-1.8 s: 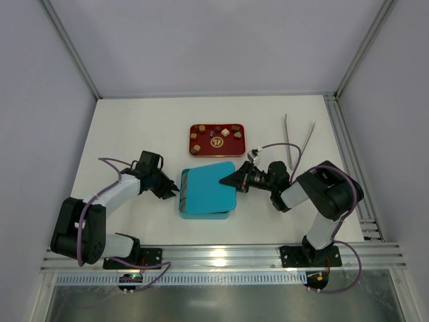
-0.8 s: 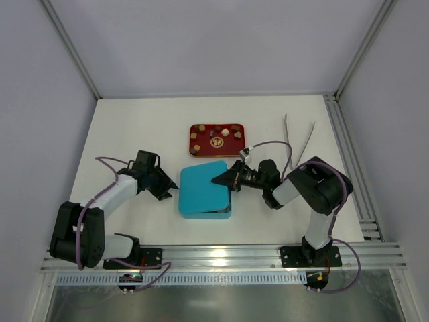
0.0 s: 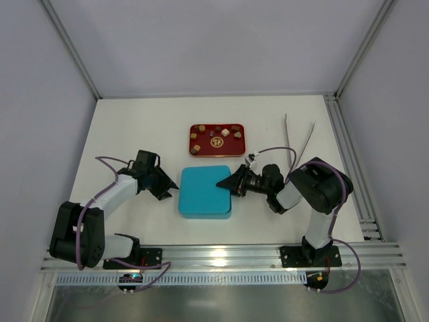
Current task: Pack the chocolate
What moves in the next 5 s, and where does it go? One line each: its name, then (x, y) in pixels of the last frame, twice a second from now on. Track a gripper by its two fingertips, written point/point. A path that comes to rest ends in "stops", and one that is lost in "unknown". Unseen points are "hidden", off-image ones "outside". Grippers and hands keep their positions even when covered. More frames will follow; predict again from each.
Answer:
robot's right gripper: (217, 184)/(218, 186) (222, 183)/(223, 186) (227, 184)/(228, 187) (229, 183)/(230, 186) (230, 181)/(232, 183) (232, 183)/(234, 185) stops

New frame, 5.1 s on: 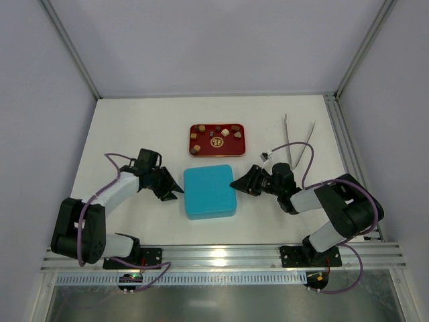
robot's left gripper: (178, 197)/(183, 192) (177, 201)/(183, 196) (176, 204)/(182, 199) (169, 193)/(179, 186) (170, 184)/(180, 176) (176, 184)/(187, 177) (182, 184)/(192, 177) (184, 183)/(194, 176) (184, 183)/(195, 176) (189, 184)/(200, 178) (189, 183)/(199, 177)
robot's right gripper: (231, 185)/(234, 187) (231, 186)/(234, 187) (232, 192)/(235, 193) (239, 194)/(247, 196) (232, 176)/(243, 178) (227, 173)/(238, 174) (227, 170)/(235, 172) (225, 167)/(231, 168) (226, 169)/(231, 170) (233, 193)/(236, 193) (233, 191)/(237, 192)

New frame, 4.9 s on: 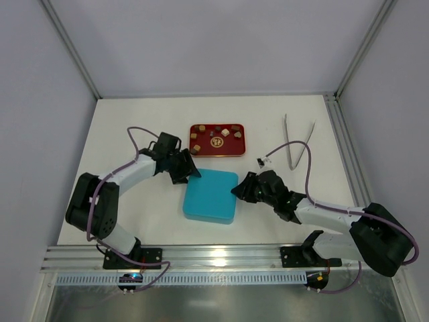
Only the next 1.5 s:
robot's left gripper: (189, 183)/(200, 178) (186, 184)/(198, 178) (166, 164)/(185, 160) (154, 166)/(175, 163)
robot's right gripper: (233, 192)/(237, 193) (241, 190)/(251, 191) (246, 162)/(266, 161) (260, 159)/(282, 158)

